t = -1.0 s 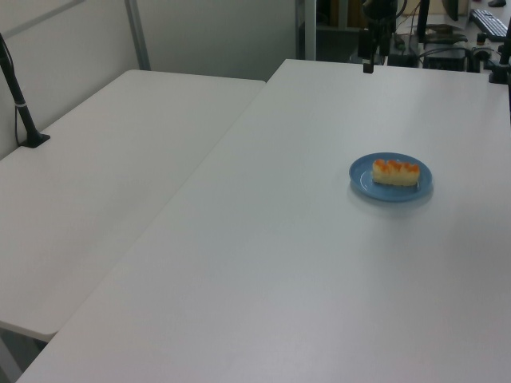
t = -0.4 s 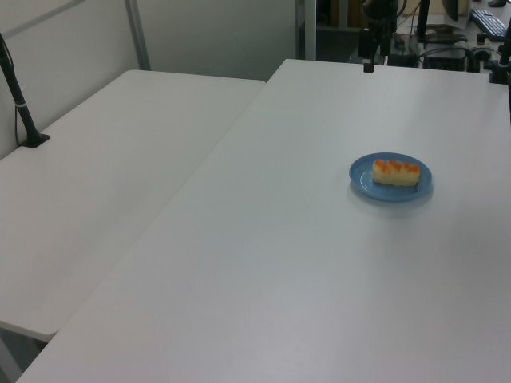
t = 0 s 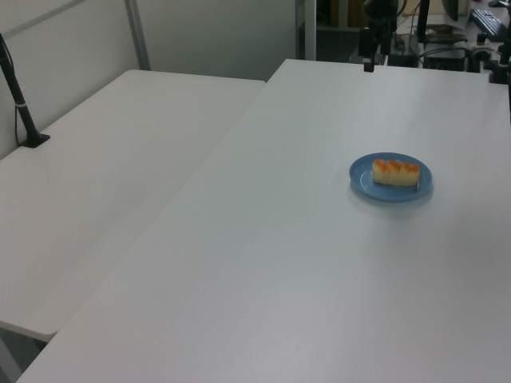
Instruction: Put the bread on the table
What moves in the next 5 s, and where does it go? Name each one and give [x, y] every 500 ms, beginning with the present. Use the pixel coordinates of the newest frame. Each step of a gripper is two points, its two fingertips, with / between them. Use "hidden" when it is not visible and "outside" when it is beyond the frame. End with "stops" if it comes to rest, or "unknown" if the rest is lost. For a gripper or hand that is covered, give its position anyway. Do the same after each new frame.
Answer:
yellow bread with orange top: [396, 173] [396, 173] [396, 173] [396, 173] [396, 173] [396, 173] [396, 173] [391, 165] [364, 157] [323, 184] [308, 223]
gripper: [385, 55]/[369, 72] [385, 54]/[369, 70] [384, 53]/[370, 69] [390, 69]/[381, 85] [383, 101]/[376, 119] [396, 138]/[393, 158] [398, 161]/[397, 180] [396, 164]/[396, 173] [369, 143]/[367, 151] [324, 186]/[320, 198] [310, 209]/[302, 232]

